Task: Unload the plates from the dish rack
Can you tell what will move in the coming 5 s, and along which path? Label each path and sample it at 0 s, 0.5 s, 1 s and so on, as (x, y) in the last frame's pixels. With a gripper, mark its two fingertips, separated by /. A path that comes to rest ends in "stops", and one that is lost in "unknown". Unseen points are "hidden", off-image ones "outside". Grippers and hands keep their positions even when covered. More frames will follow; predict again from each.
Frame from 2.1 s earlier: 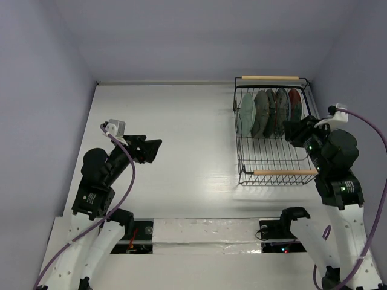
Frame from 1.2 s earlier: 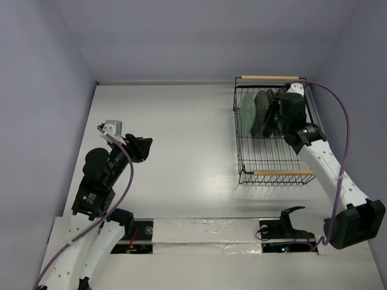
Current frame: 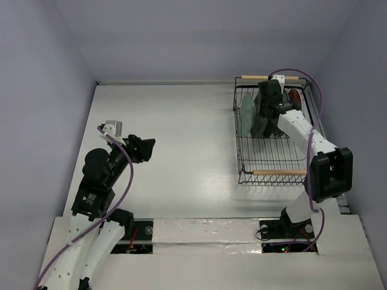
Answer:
grey plate with reindeer pattern: (260, 114) (269, 103) (264, 89) (209, 98) (166, 135) (166, 134) (169, 136) (173, 139) stops
left gripper: (140, 138)/(155, 140) (141, 138)/(155, 140) (140, 138)/(154, 140) (136, 138)/(150, 140) (130, 138)/(145, 140) (130, 138)/(145, 140) stops
right gripper: (259, 108)/(267, 109) (269, 102)/(273, 103) (269, 94)/(272, 96) (225, 100)/(227, 103) (179, 130)/(182, 132) (179, 131)/(182, 134) (183, 136)/(186, 139) (191, 139)/(194, 141) (215, 127)/(220, 129) (259, 113)/(270, 115) (261, 108)/(271, 109)

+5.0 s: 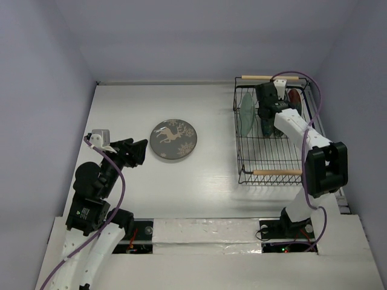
dark teal plate: (269, 114) (271, 112) (276, 102) (247, 94) (175, 124) (170, 130) (169, 132) (174, 137) stops
right gripper: (261, 108)/(271, 109) (266, 106)/(270, 106) (276, 100)/(279, 102) (257, 107)/(260, 112) (187, 129)/(190, 132) (180, 134)/(184, 137) (175, 134)/(183, 138) (178, 142)/(195, 144) (185, 145)/(199, 144) (193, 135)/(202, 136) (200, 131)/(203, 133)

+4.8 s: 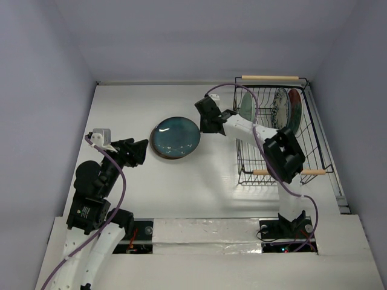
white plate with blue floral rim: (281, 112) (281, 112) (281, 112) (281, 112) (281, 112) (281, 112) (282, 112) (279, 106) (247, 91) (182, 123) (165, 130)
right gripper: (201, 130)/(204, 132) (198, 133)/(201, 135) (197, 135)/(200, 136) (233, 105)/(238, 108) (273, 106)/(283, 109) (275, 105)/(283, 107) (278, 104)/(282, 104) (279, 99)/(283, 101) (261, 91)/(264, 96) (197, 119)/(200, 122) (179, 126)/(182, 129)

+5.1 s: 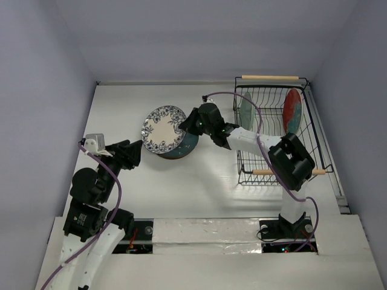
white plate with blue floral rim: (164, 129) (169, 133) (174, 136) (176, 135) stops
red plate with turquoise flower: (293, 113) (293, 113) (293, 113) (293, 113) (293, 113) (293, 113) (293, 113) (293, 113) (294, 112) (292, 113) (275, 111)
right gripper: (178, 126)/(181, 129) (182, 131)/(187, 134) (183, 134)/(193, 139) (180, 138)/(194, 138) (183, 143)/(197, 140) (282, 105)/(293, 111) (286, 106)/(297, 109) (290, 104)/(295, 105) (290, 104)/(294, 105) (298, 108)/(301, 111) (292, 115)/(295, 118)

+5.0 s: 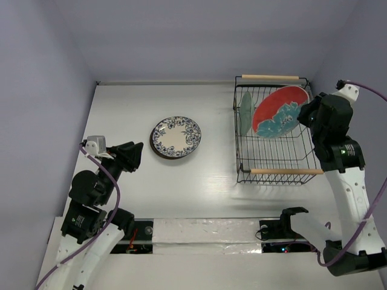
red plate with turquoise flower: (281, 112) (211, 114) (177, 129) (174, 133) (172, 136) stops
pale green plate with flower: (247, 114) (247, 114) (247, 114) (247, 114) (247, 114) (247, 114) (247, 114) (247, 114) (249, 115) (260, 100) (214, 95)
right gripper: (298, 117)/(301, 120) (232, 105)/(235, 109) (194, 119)/(197, 122) (191, 126)/(194, 129) (183, 135)/(194, 139) (186, 139)/(209, 141) (241, 109)/(259, 115) (241, 109)/(253, 109) (245, 106)/(250, 107) (259, 96)/(263, 97) (225, 95)/(228, 100)

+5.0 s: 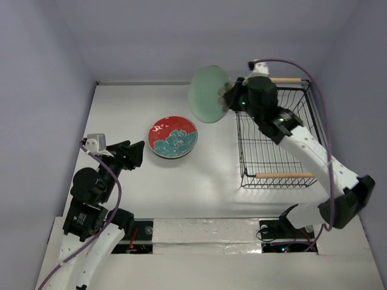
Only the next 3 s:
pale green plate with flower: (210, 94) (169, 126) (169, 130) (171, 133) stops
right gripper: (223, 95)/(226, 100) (182, 124)/(185, 127) (179, 131)/(186, 134) (176, 134)/(190, 138) (177, 142)/(194, 142) (204, 136)/(219, 137) (244, 131)/(258, 137)

